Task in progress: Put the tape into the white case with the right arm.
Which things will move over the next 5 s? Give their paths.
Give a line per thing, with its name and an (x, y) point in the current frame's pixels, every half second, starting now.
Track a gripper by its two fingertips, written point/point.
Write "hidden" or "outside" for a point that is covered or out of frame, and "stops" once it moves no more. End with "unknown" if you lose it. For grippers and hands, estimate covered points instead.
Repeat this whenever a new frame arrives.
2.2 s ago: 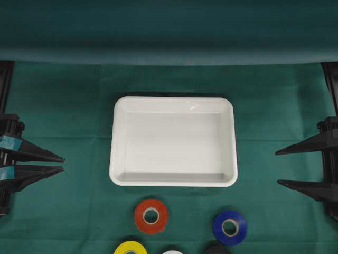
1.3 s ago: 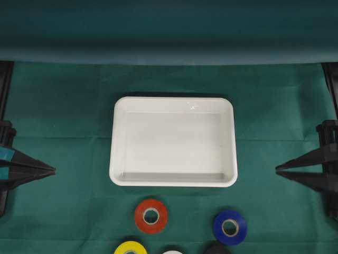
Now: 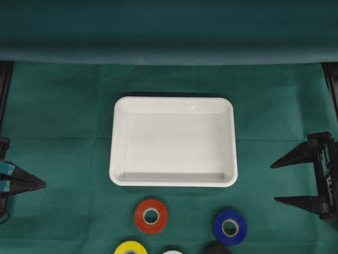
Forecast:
right gripper: (270, 167)/(274, 198) (271, 175)/(276, 208) (266, 184)/(273, 217) (247, 201)/(256, 235) (199, 228)/(211, 252) (159, 244)/(172, 253) (130, 253)/(144, 253) (130, 253)/(143, 253) (130, 253)/(142, 253) (130, 253)/(140, 253) (131, 253)/(139, 253)

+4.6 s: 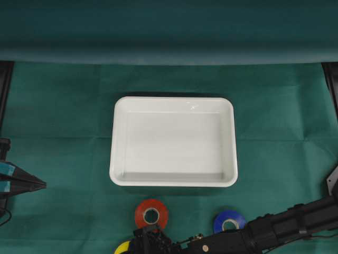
yellow tape roll: (130, 253) (129, 253) (122, 253) (125, 224) (131, 156) (142, 125) (144, 122) stops
right gripper: (130, 253)/(139, 253) (131, 253)/(139, 253) (125, 253)/(133, 253) (128, 227)/(136, 238) (136, 158)/(145, 168) (147, 128)/(155, 137) (149, 123)/(156, 132) (147, 121)/(151, 139) (183, 128)/(184, 151) (227, 136)/(226, 162) (260, 142)/(258, 170)

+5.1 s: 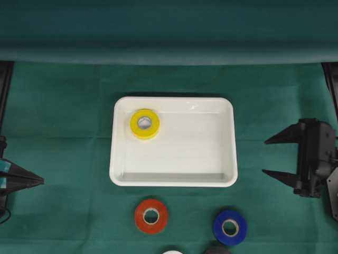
right gripper: (264, 142)/(262, 170) (268, 155)/(267, 184) (265, 187)/(273, 217) (256, 198)/(265, 228) (247, 210)/(258, 239) (239, 217)/(251, 245) (232, 222)/(244, 247) (225, 227)/(237, 249) (225, 228)/(235, 247) (226, 228)/(233, 245) (225, 228)/(231, 243)

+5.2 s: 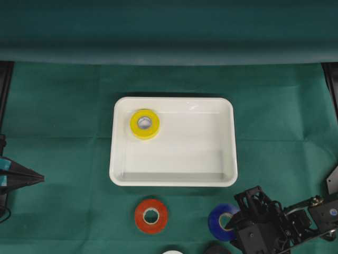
blue tape roll: (225, 222) (214, 193) (211, 172) (208, 160) stops
right gripper: (225, 228)/(231, 242) (214, 197)/(218, 212) (211, 176)/(213, 190) (209, 160)/(211, 180) (221, 154)/(223, 182) (247, 154)/(247, 182) (274, 154)/(272, 182) (278, 168)/(280, 197) (278, 186)/(284, 216) (271, 204)/(282, 234) (239, 224)/(254, 251)

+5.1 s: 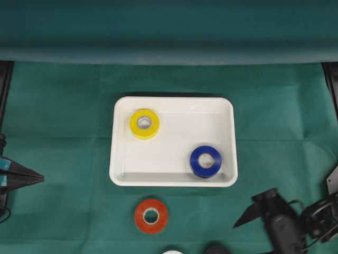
white tape roll: (173, 253) (173, 253) (173, 253) (173, 253) (173, 253) (173, 253) (173, 253) (173, 253) (171, 227) (169, 194) (177, 153)
right gripper: (233, 228)/(248, 253) (196, 250)/(212, 253) (177, 253)/(191, 253) (172, 253)/(184, 253) (172, 253)/(182, 253) (173, 253)/(181, 253) (174, 253)/(181, 253) (175, 253)/(182, 253) (173, 229)/(179, 235) (171, 197)/(176, 211) (179, 157)/(182, 170)

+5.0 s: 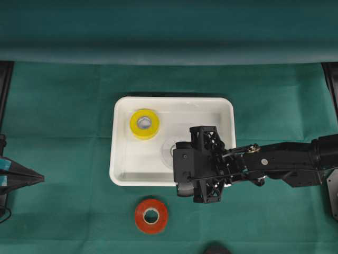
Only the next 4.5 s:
white tape roll: (177, 153) (175, 157) (174, 159) stops
right gripper: (179, 157)/(182, 170) (176, 159)/(179, 173) (182, 148)/(184, 167) (189, 136)/(189, 160) (220, 129)/(219, 158) (260, 135)/(257, 164) (279, 155)/(279, 183) (279, 189)/(288, 219) (281, 211)/(295, 240) (282, 221)/(297, 249)

